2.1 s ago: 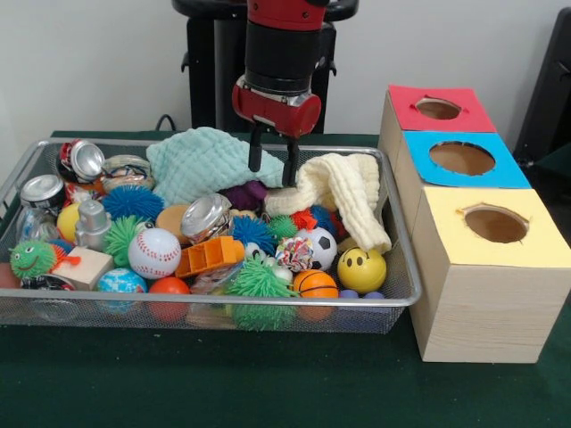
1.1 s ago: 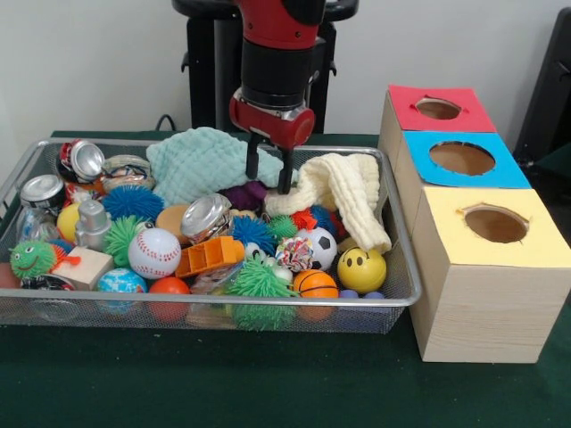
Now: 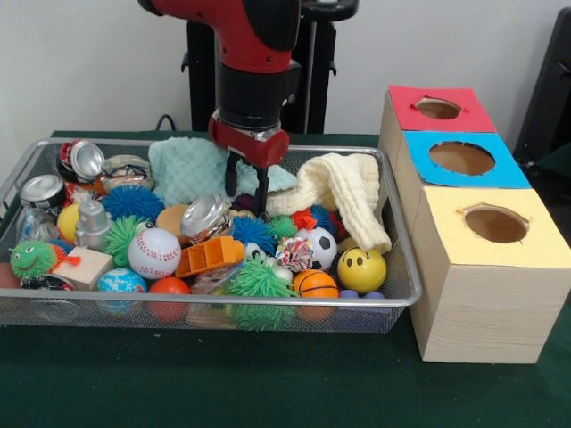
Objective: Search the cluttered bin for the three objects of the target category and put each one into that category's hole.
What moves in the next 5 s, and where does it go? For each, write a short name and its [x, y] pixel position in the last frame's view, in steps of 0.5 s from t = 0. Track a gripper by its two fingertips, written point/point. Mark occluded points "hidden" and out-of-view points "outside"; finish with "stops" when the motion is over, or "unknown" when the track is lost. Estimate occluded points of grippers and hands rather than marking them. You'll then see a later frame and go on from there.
yellow plush duck: [239, 217] [239, 217] [239, 217] [239, 217] [238, 221] hidden hidden hidden hidden hidden [225, 203]
gripper: [249, 207]/[228, 195] [250, 206]/[228, 195] [252, 198]/[228, 187] [258, 207]/[235, 196] [259, 231]/[237, 220] [255, 237]/[234, 226] [255, 237]/[233, 224] [247, 243]/[225, 229] [236, 237]/[227, 231] [231, 231]/[227, 228] [229, 197]/[225, 194]

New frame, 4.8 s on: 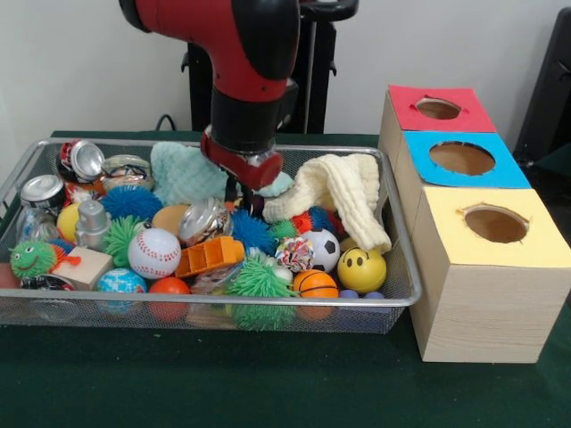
yellow plush duck: [227, 212] [223, 181] [263, 150] [323, 106] [378, 71] [400, 62] [412, 70] [409, 91] [389, 115] [379, 122] [387, 120]
blue spiky rubber ball: [249, 235] [242, 230] [252, 223] [330, 183] [378, 154] [398, 146] [402, 143] [396, 144] [383, 181] stops
crushed silver can: [206, 222] [198, 224] [195, 215] [218, 223] [231, 227] stops
gripper: [232, 217]/[228, 214] [233, 173]/[229, 171] [275, 142]/[270, 141] [336, 95]/[330, 95] [391, 61]/[385, 61] [412, 52]/[406, 52] [423, 61]/[417, 61] [419, 82]/[413, 82] [399, 105]/[393, 104] [389, 113]/[383, 113] [396, 112]/[391, 111]

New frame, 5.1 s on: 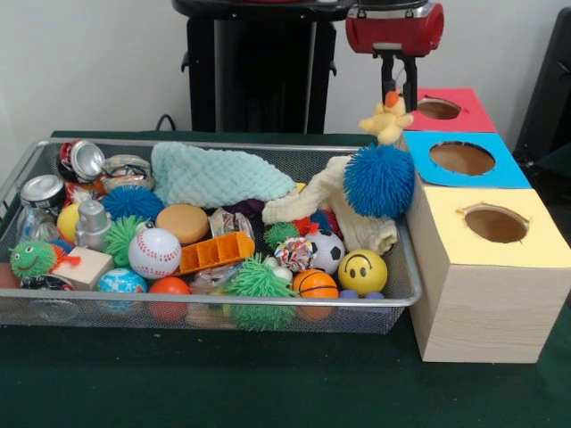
yellow plush duck: [388, 119] [388, 118] [391, 111] [390, 104] [404, 84] [428, 69] [436, 77] [432, 88] [430, 86] [427, 88] [436, 97]
blue spiky rubber ball: [380, 180] [375, 176] [373, 170] [372, 167] [374, 160] [375, 144] [375, 142] [371, 141] [362, 146] [360, 154] [360, 153]
gripper: [397, 111]/[391, 111] [397, 110]/[391, 109] [399, 102]/[394, 101] [396, 97]/[392, 96] [413, 76]/[408, 75] [442, 55]/[436, 54] [448, 73]/[443, 72] [441, 84]/[436, 83] [444, 87]/[419, 83] [437, 87]/[411, 83] [432, 81]/[405, 78]

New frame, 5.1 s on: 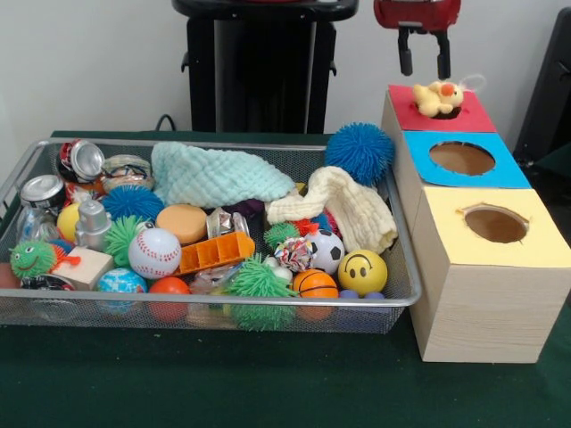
gripper: [434, 79]/[408, 76] [456, 71]/[427, 72] [465, 65]/[461, 65] [465, 66]/[465, 66] [434, 81]/[434, 81] [420, 85]/[420, 85] [421, 83]/[421, 83] [419, 70]/[419, 70] [425, 65]/[425, 65] [418, 77]/[418, 77] [419, 87]/[419, 87]

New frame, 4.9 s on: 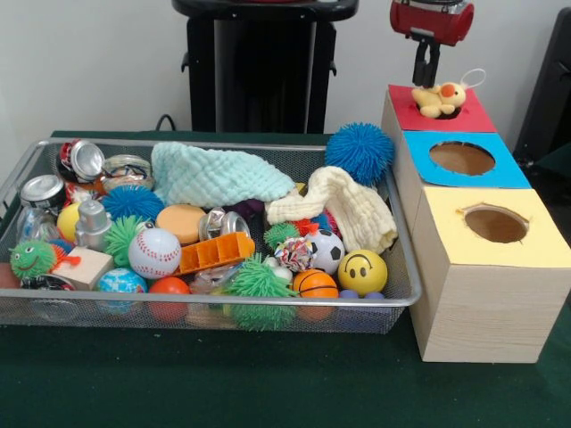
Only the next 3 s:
gripper: [418, 86]/[418, 86] [424, 86]/[424, 86] [426, 88]/[426, 88] [421, 114]/[421, 114] [418, 139]/[418, 139] [425, 134]/[425, 134] [442, 103]/[442, 103]

